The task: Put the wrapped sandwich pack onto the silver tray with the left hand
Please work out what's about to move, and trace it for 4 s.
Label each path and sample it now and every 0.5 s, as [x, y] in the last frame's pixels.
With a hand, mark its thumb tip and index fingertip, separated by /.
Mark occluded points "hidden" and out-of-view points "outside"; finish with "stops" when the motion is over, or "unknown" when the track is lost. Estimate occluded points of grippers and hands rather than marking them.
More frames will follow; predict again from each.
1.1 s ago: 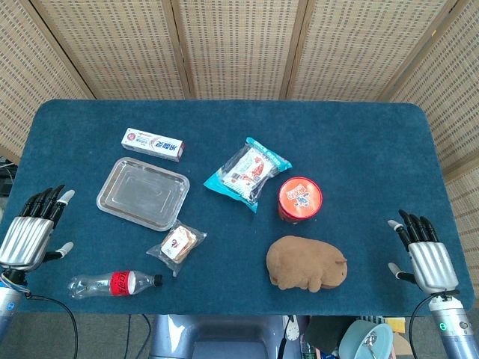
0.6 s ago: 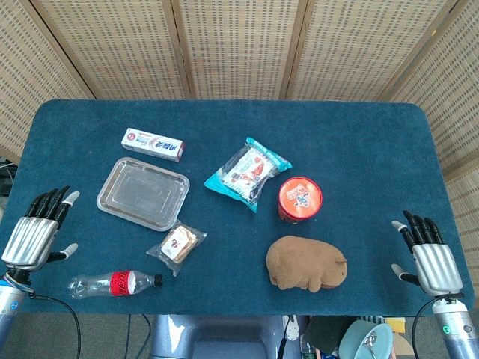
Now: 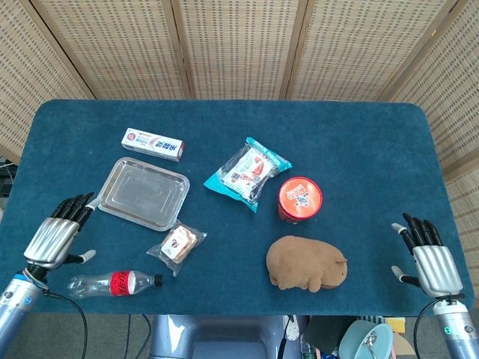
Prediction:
wrapped sandwich pack: [177, 245] [177, 245] [177, 245] [177, 244] [179, 238] [164, 226] [133, 203] [131, 188] [135, 195]
left hand: [94, 252]/[100, 199] [136, 263]/[149, 210] [160, 264]/[177, 216] [168, 259]/[186, 216] [168, 251]/[184, 219] [153, 242]/[167, 206] [122, 220]/[132, 182] [116, 205]/[127, 165] [107, 211]/[118, 159]
right hand: [393, 268]/[393, 224] [397, 267]/[397, 224] [400, 269]/[401, 226] [400, 271]/[401, 228] [398, 271]/[399, 229] [400, 272]/[401, 230] [401, 276]/[404, 234] [400, 275]/[403, 233] [403, 272]/[408, 230]

